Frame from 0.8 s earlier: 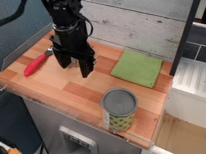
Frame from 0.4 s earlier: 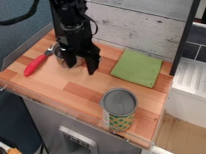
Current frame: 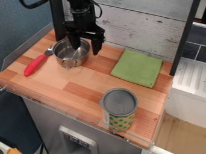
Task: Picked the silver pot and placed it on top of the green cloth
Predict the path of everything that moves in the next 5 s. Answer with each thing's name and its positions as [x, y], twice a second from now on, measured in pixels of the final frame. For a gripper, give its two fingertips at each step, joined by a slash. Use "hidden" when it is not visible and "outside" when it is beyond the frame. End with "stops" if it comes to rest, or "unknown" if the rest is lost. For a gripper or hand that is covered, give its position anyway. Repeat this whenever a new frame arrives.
silver pot: [71, 53] [71, 53] [70, 53] [70, 53] [70, 53] [72, 54] [72, 54] [91, 53] [124, 59] [137, 68] [133, 68]
green cloth: [137, 68] [137, 68] [137, 68] [137, 68] [137, 68] [137, 68] [137, 68] [137, 68] [137, 68] [136, 68] [132, 67]
black robot gripper: [76, 49]/[95, 55] [79, 56]/[91, 60] [80, 59]/[89, 62] [80, 55]/[88, 58] [80, 52]/[88, 54] [82, 58]/[91, 62] [84, 61]/[90, 65] [104, 59]/[108, 61] [139, 67]/[143, 69] [152, 77]/[156, 80] [143, 75]/[154, 79]

